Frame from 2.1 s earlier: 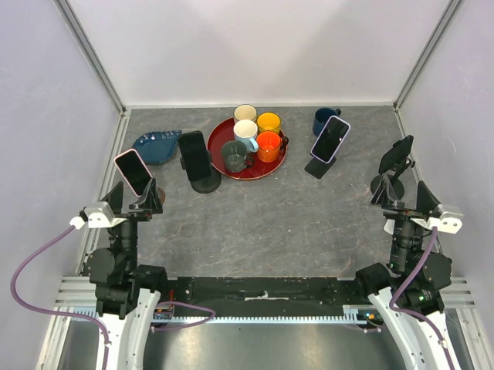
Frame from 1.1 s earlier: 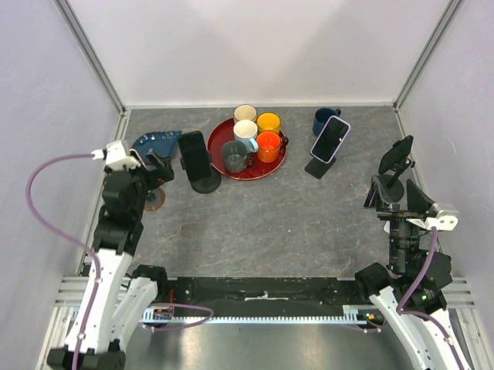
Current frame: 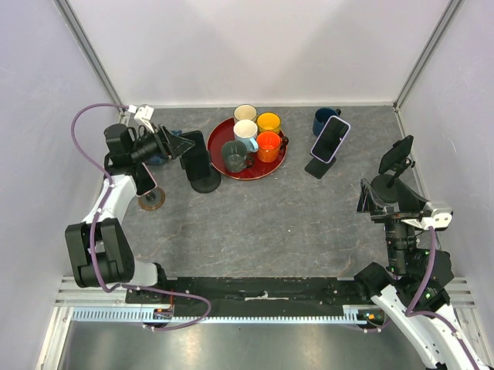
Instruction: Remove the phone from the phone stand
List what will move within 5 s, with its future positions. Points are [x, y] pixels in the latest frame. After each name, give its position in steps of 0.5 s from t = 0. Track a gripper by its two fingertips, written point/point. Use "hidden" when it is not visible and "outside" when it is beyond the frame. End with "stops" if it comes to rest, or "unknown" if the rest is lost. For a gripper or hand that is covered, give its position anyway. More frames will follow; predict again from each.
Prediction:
black phone: [194, 156] [198, 155] [222, 172] [231, 180] [241, 185] [248, 191] [243, 194] [242, 194] [239, 193] [239, 197] [238, 199]
black round-base phone stand: [201, 170] [203, 170] [220, 187] [227, 197] [235, 200] [243, 207] [240, 208] [239, 208] [237, 206] [239, 208] [239, 211]
robot's left gripper: [186, 141]/[194, 143] [196, 145]/[198, 145] [220, 157]/[222, 157] [227, 171]/[229, 171] [238, 175]/[240, 175] [243, 182]/[245, 182] [237, 183]/[239, 183] [240, 185]/[242, 185] [238, 185]/[240, 185] [235, 186]/[236, 186] [236, 188]/[236, 188]
robot's right gripper: [363, 178]/[395, 177] [363, 178]/[395, 177] [363, 178]/[395, 177] [351, 182]/[383, 174] [288, 195]/[307, 175] [281, 215]/[295, 199] [269, 221]/[282, 209] [262, 228]/[274, 215] [259, 219]/[270, 200] [253, 228]/[260, 208] [242, 222]/[247, 208]

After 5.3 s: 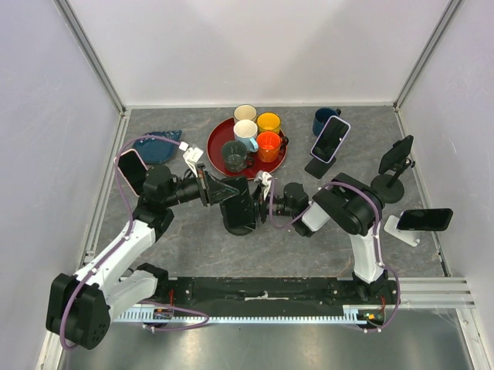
black phone: [238, 201] [237, 201] [234, 194] [234, 198] [233, 199] [232, 200] [233, 199] [239, 202] [247, 208] [246, 197] [242, 191]
black round-base phone stand: [239, 213] [239, 214] [235, 216] [234, 215] [232, 214] [230, 213] [231, 211] [235, 210] [240, 209] [242, 205] [242, 202]
robot's left gripper: [237, 189]/[238, 190] [235, 190]/[235, 191] [229, 184]/[230, 185] [231, 191]/[233, 192] [229, 193]/[231, 193] [225, 191]/[227, 191] [229, 190]/[231, 191] [240, 194]/[242, 195] [248, 199]/[249, 201] [247, 187]/[248, 189] [242, 182]/[242, 183]
robot's right gripper: [234, 221]/[238, 207] [231, 221]/[233, 213] [229, 221]/[229, 218] [230, 219]/[231, 215] [229, 216]/[230, 212] [228, 215]/[230, 210] [240, 225]/[250, 207] [254, 219]/[263, 195] [256, 217]/[263, 192] [253, 216]/[260, 191] [265, 203]/[280, 180]

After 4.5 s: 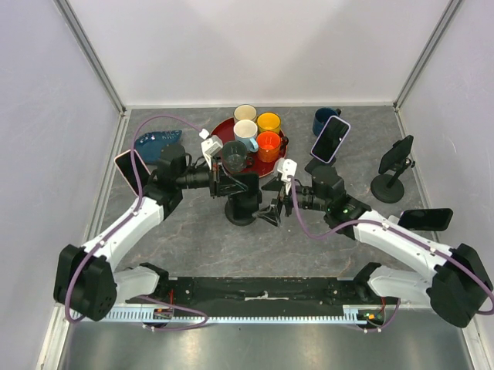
robot's left gripper: [247, 186]/[248, 188] [242, 181]/[242, 183] [240, 172]/[241, 178] [220, 156]/[237, 162] [224, 176]/[253, 181] [214, 175]/[244, 179] [215, 173]/[245, 177] [218, 173]/[246, 176] [219, 174]/[244, 176] stops
robot's right gripper: [254, 213]/[262, 188] [265, 202]/[280, 180] [265, 205]/[281, 185] [268, 206]/[284, 186] [268, 207]/[284, 188] [266, 211]/[281, 193] [264, 214]/[278, 195] [252, 222]/[262, 202] [243, 218]/[252, 200] [233, 213]/[242, 195] [233, 206]/[236, 200]

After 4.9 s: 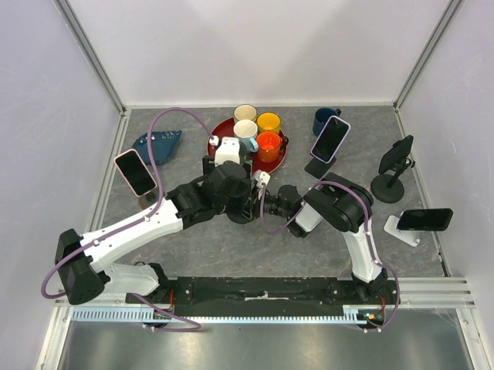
black phone: hidden [235, 191] [226, 191] [226, 191] [228, 192] [229, 193] hidden hidden [235, 170] stops
robot's left gripper: [222, 175]/[247, 177] [225, 172]/[249, 176] [221, 175]/[243, 182] [223, 175]/[241, 184] [225, 177]/[241, 186] [220, 178]/[246, 186] [222, 175]/[251, 180] [231, 168]/[257, 173] [237, 165]/[256, 170] [240, 164]/[253, 168] [238, 164]/[250, 167]
robot's right gripper: [233, 206]/[236, 200] [233, 206]/[234, 203] [232, 207]/[233, 204] [232, 208]/[233, 204] [233, 209]/[234, 205] [234, 208]/[236, 204] [240, 199]/[244, 197] [248, 196]/[252, 194] stops

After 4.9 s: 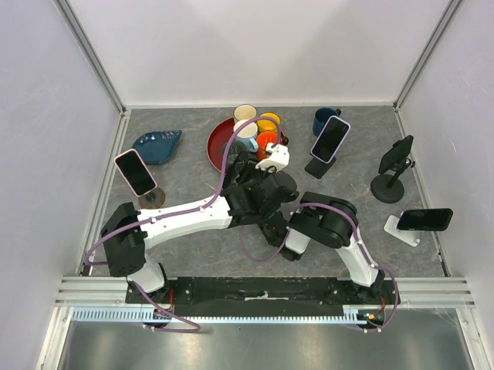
black phone: [235, 170] [236, 168] hidden hidden [205, 205] [199, 218] [198, 223] [205, 222] [207, 225] stops
robot's left gripper: [238, 164]/[251, 167] [240, 165]/[241, 165] [235, 165]/[237, 165] [229, 166]/[232, 166] [208, 188]/[211, 189] [194, 208]/[196, 208] [197, 212]/[201, 213] [200, 210]/[214, 212] [204, 209]/[226, 211] [221, 184]/[244, 191] [243, 169]/[257, 174]

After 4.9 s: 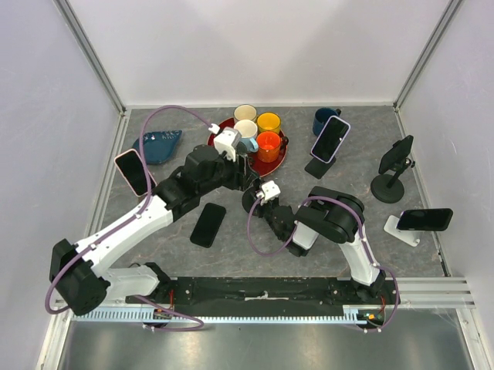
black round-base phone stand: [252, 190] [252, 190] [252, 190] [215, 176] [190, 158] stops
robot's left gripper: [242, 169]/[256, 174] [246, 178]/[254, 182] [251, 179]/[251, 179] [224, 168]/[224, 168] [189, 144]/[189, 144] [188, 143]/[188, 143] [177, 146]/[198, 145] [167, 138]/[191, 137] [163, 137]/[187, 135] stops
robot's right gripper: [253, 193]/[257, 191] [253, 193]/[257, 191] [250, 195]/[260, 189] [257, 207]/[278, 194] [284, 185]/[311, 178] [310, 185]/[339, 183] [324, 180]/[355, 179] [345, 150]/[379, 153] [404, 143]/[430, 157] [401, 148]/[406, 151] [393, 150]/[396, 151]

